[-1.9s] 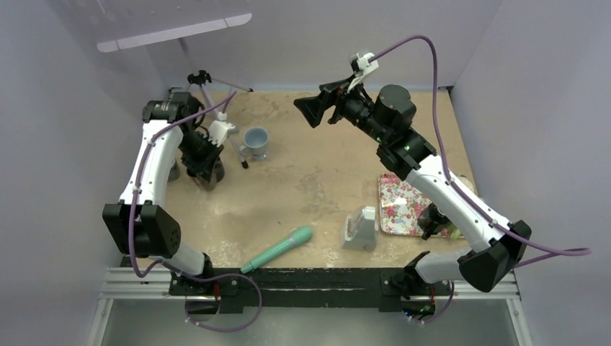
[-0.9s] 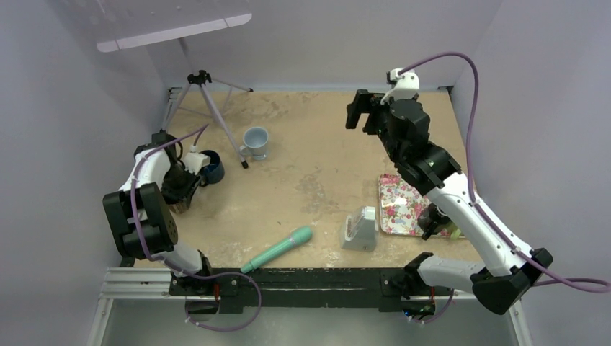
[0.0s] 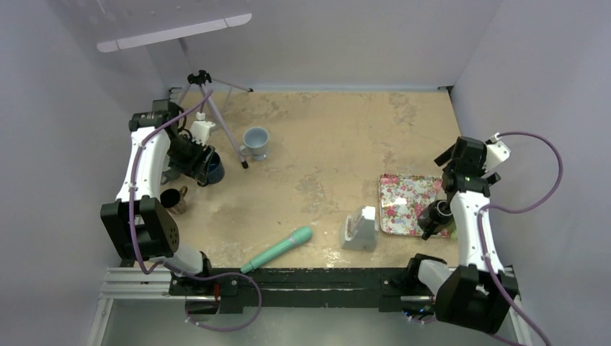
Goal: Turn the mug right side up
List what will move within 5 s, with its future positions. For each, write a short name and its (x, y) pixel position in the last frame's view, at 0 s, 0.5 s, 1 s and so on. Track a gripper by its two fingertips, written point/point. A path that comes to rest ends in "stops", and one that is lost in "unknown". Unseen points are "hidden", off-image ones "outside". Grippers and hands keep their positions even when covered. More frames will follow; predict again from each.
cream mug: hidden hidden hidden (447, 189) (428, 188) (412, 187) (410, 187) (407, 188) (406, 189) (408, 181) (387, 146)
robot's left gripper: (192, 175)/(205, 182) (193, 176)/(207, 183) (195, 176)/(208, 182) (196, 176)/(209, 182) (197, 177)/(209, 184) (197, 177)/(210, 184) (198, 177)/(210, 184) (198, 177)/(210, 184) (198, 178)/(210, 184) (216, 168)/(227, 173) (268, 144)/(272, 146)
robot's right gripper: (448, 162)/(469, 184) (437, 170)/(458, 187) (425, 164)/(445, 180) (451, 170)/(472, 189) (428, 172)/(450, 189) (400, 175)/(424, 187) (405, 157)/(431, 164) (402, 178)/(414, 180) (402, 180)/(405, 180) (404, 165)/(406, 165) (390, 122)/(392, 122)

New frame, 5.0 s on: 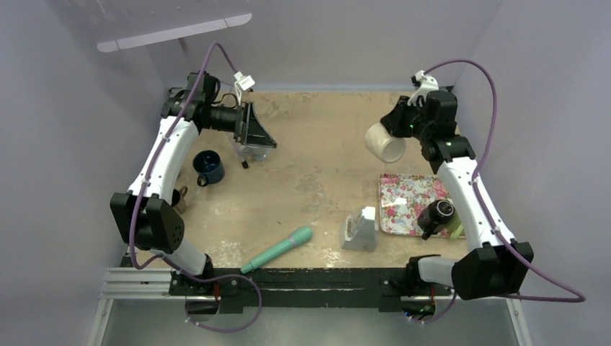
cream mug: (385, 142) (339, 136) (297, 133) (266, 152) (227, 196) stops
black mug with pale interior: (436, 217) (436, 217) (436, 217) (436, 217) (436, 217) (436, 217) (436, 217) (435, 216) (428, 205) (420, 204) (417, 204)
robot's left gripper: (272, 141)/(276, 143) (292, 123)/(293, 124) (293, 134)/(293, 134) (267, 158)/(267, 159) (231, 202)/(231, 204) (227, 198)/(235, 211) (231, 181)/(244, 199) (231, 181)/(245, 199) stops
robot's right gripper: (382, 119)/(385, 120) (310, 111)/(312, 111) (291, 107)/(293, 107) (308, 98)/(332, 94) (355, 106)/(386, 110) (415, 137)/(443, 151) (427, 182)/(447, 206) (436, 194)/(449, 221) (417, 179)/(431, 204) (401, 196)/(415, 216) (412, 207)/(419, 219)

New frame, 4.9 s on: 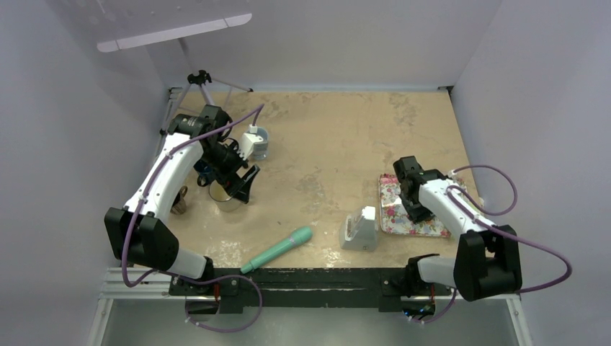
black mug with pale interior: (417, 205) (416, 201) (421, 173) (399, 107) (335, 97) (329, 107) (336, 115) (335, 87) (345, 80) (323, 88) (315, 90)
robot's left gripper: (235, 183)/(248, 201) (235, 183)/(248, 200) (256, 162)/(269, 175) (288, 124)/(293, 123) (296, 104)/(295, 98) (294, 117)/(297, 112) (281, 126)/(291, 133) (256, 88)/(264, 123) (296, 121)/(297, 145) (296, 89)/(307, 112) (299, 84)/(299, 85)
robot's right gripper: (412, 206)/(419, 219) (416, 208)/(418, 211) (419, 172)/(422, 175) (374, 121)/(376, 123) (309, 114)/(311, 115) (310, 114)/(311, 115) (317, 116)/(318, 117) (318, 80)/(319, 82) (333, 72)/(333, 74) (311, 81)/(311, 83) (301, 73)/(300, 75)

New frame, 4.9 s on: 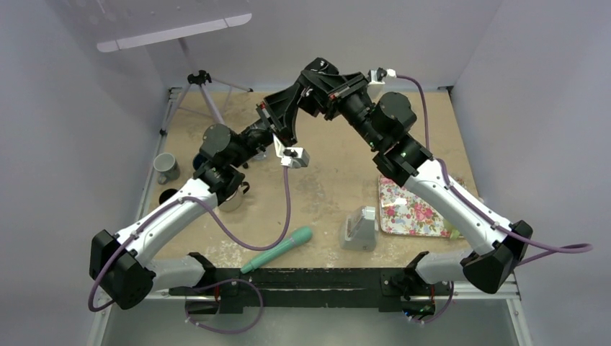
black mug with pale interior: (315, 85) (312, 125) (296, 158) (280, 183) (272, 191) stops
robot's left gripper: (300, 86)/(301, 89) (306, 107)/(306, 108) (286, 163)/(286, 164) (277, 183)/(277, 184) (265, 178)/(266, 179) (263, 171)/(272, 185) (266, 152)/(278, 170) (266, 156)/(278, 175) stops
robot's right gripper: (300, 75)/(300, 77) (314, 97)/(313, 100) (290, 147)/(291, 159) (292, 158)/(297, 176) (317, 122)/(327, 139) (377, 130)/(397, 145) (456, 178)/(467, 203) (463, 188)/(470, 214) (477, 196)/(480, 224) (460, 192)/(467, 217) (437, 198)/(447, 216)

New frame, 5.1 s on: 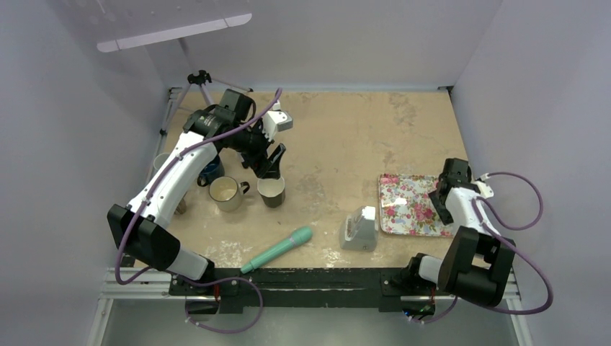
light green mug: hidden hidden hidden (415, 142) (379, 127) (366, 120) (353, 114) (335, 116) (306, 121) (288, 149) (287, 150)
robot's left gripper: (268, 158)/(280, 176) (268, 158)/(280, 176) (280, 157)/(293, 170) (314, 144)/(324, 145) (336, 133)/(343, 126) (336, 129)/(342, 123) (337, 121)/(342, 118) (340, 116)/(340, 116) (307, 126)/(309, 127) (289, 160)/(290, 162) (288, 161)/(289, 163)
robot's right gripper: (438, 204)/(446, 219) (445, 201)/(446, 204) (437, 177)/(439, 179) (406, 154)/(408, 155) (356, 136)/(358, 137) (344, 128)/(345, 130) (344, 129)/(345, 130) (332, 129)/(333, 131) (331, 131)/(347, 144) (341, 136)/(362, 148) (346, 138)/(369, 149)

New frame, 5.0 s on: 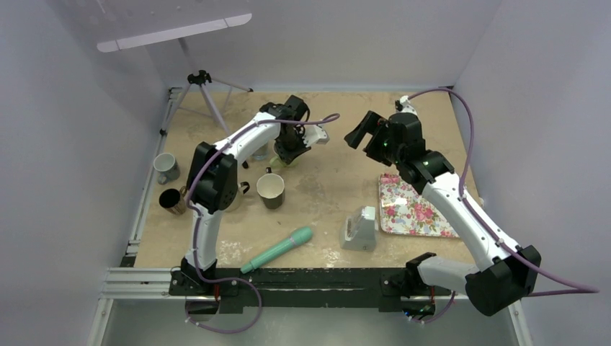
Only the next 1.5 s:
robot's left gripper: (288, 160)/(289, 163) (288, 131)/(298, 154) (208, 142)/(233, 164) (185, 179)/(217, 182)
robot's right gripper: (346, 137)/(369, 149) (361, 130)/(385, 141) (387, 113)/(417, 122) (407, 142)/(438, 150)

